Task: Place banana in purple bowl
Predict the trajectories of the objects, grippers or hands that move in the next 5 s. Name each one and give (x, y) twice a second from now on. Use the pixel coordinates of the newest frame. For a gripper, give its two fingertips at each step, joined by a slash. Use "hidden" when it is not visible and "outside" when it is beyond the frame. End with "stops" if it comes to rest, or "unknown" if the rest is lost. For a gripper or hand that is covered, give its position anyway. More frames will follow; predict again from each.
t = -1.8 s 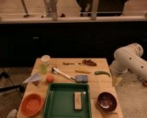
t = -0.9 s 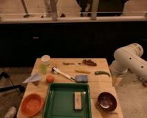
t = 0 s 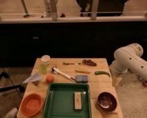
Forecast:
robot's right gripper: (114, 86)/(109, 69) (114, 86)/(109, 69) (108, 81)/(103, 66) (103, 80)/(99, 65) (102, 80)/(98, 64) (101, 79)/(98, 64) (96, 76)/(95, 62) (92, 76)/(91, 62) (89, 74)/(88, 62) (87, 71)/(86, 62) (85, 71)/(84, 63)

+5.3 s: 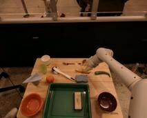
yellow banana: (83, 71) (83, 71) (83, 71) (84, 71) (87, 69) (89, 69) (90, 71) (91, 75) (91, 75) (92, 75) (95, 79)
robot's right gripper: (84, 72)/(83, 64) (84, 73)/(82, 65) (84, 74)/(83, 67) (85, 71)/(84, 71) (87, 70)/(87, 69) (90, 67)/(90, 66) (92, 69)/(92, 68) (93, 73)/(93, 72) (94, 74)/(93, 73) (94, 74)/(93, 73) (96, 75)/(96, 74)

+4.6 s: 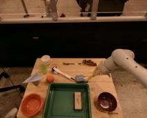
yellow banana: (92, 75) (96, 80) (101, 86) (105, 92) (107, 95) (107, 96) (107, 96) (107, 96) (107, 96) (108, 97) (109, 98)
robot's right gripper: (94, 74)/(94, 73) (97, 76)/(96, 75) (101, 83)/(101, 82) (108, 90)/(107, 89) (111, 93)/(110, 92) (111, 94)/(110, 93) (111, 95)/(110, 93) (111, 95)/(110, 93) (113, 98)/(108, 90) (117, 102)/(106, 85) (118, 103)/(105, 85)

